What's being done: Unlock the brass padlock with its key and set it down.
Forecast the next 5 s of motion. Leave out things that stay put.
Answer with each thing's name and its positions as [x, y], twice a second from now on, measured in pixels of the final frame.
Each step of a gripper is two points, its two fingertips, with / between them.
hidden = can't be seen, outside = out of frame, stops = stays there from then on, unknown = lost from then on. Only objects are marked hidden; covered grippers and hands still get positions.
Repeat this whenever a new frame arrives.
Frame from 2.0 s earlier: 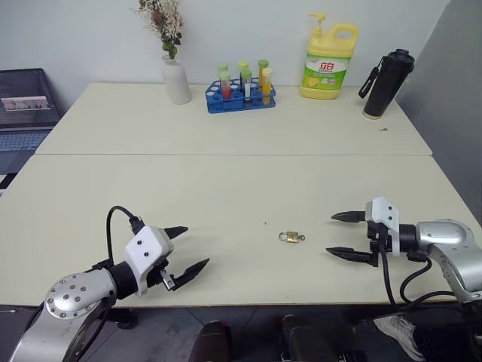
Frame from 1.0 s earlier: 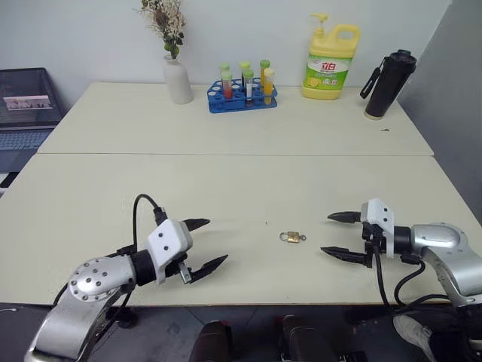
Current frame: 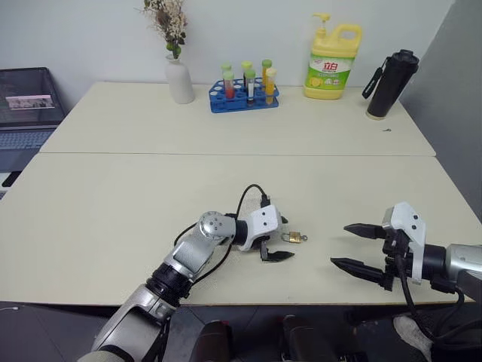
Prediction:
brass padlock: [292, 237] [293, 237] [291, 237] [271, 224] [253, 207] [249, 203] [250, 202] [251, 205] stops
small metal key: [304, 238] [305, 238] [302, 238] [284, 224] [267, 205] [263, 201] [263, 200] [265, 204] stops
left gripper: [288, 222]/[294, 254] [300, 229]/[303, 251] [297, 232]/[299, 244] [279, 218]/[279, 230] [262, 198]/[260, 212] [258, 195]/[256, 207] [258, 194]/[257, 206] [260, 197]/[258, 208] stops
right gripper: [343, 228]/[330, 259] [343, 228]/[330, 259] [341, 224]/[327, 255] [328, 210]/[315, 241] [302, 198]/[292, 227] [268, 192]/[262, 217] [261, 198]/[259, 210] [262, 203]/[260, 208] [263, 206]/[262, 209] [263, 206]/[262, 214] [271, 202]/[269, 225]

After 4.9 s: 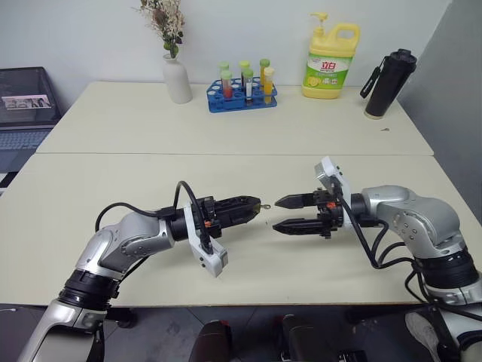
brass padlock: [252, 208] [255, 208] [253, 206] [252, 202] [255, 199] [253, 200] stops
left gripper: [261, 200]/[258, 212] [263, 200]/[261, 213] [262, 199]/[259, 212] [256, 199]/[254, 227] [245, 187]/[253, 227] [238, 190]/[242, 206] [242, 198]/[242, 201] [247, 206]/[247, 209] [243, 202]/[243, 205] [248, 203]/[247, 206] [252, 206]/[251, 210]
right gripper: [275, 204]/[273, 227] [255, 196]/[252, 218] [255, 201]/[252, 210] [252, 200]/[250, 207] [255, 196]/[254, 203] [254, 198]/[253, 205] stops

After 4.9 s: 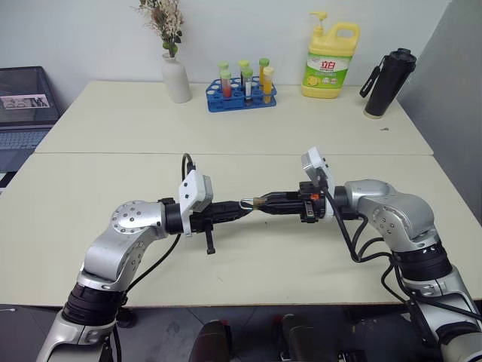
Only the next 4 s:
brass padlock: [252, 204] [253, 204] [254, 204] [254, 204] [254, 203] [257, 204] [260, 217] [260, 225] [260, 225]
left gripper: [252, 206]/[252, 210] [251, 207]/[251, 211] [253, 203]/[253, 206] [253, 199]/[253, 202] [251, 196]/[251, 199] [234, 208]/[236, 224] [227, 214]/[233, 251] [230, 217]/[235, 261] [230, 223]/[233, 266]
right gripper: [255, 200]/[254, 207] [255, 201]/[255, 208] [256, 202]/[256, 210] [256, 203]/[256, 210] [257, 203]/[257, 211] [260, 204]/[260, 212] [261, 217]/[261, 224] [258, 226]/[257, 231] [254, 226]/[251, 231]

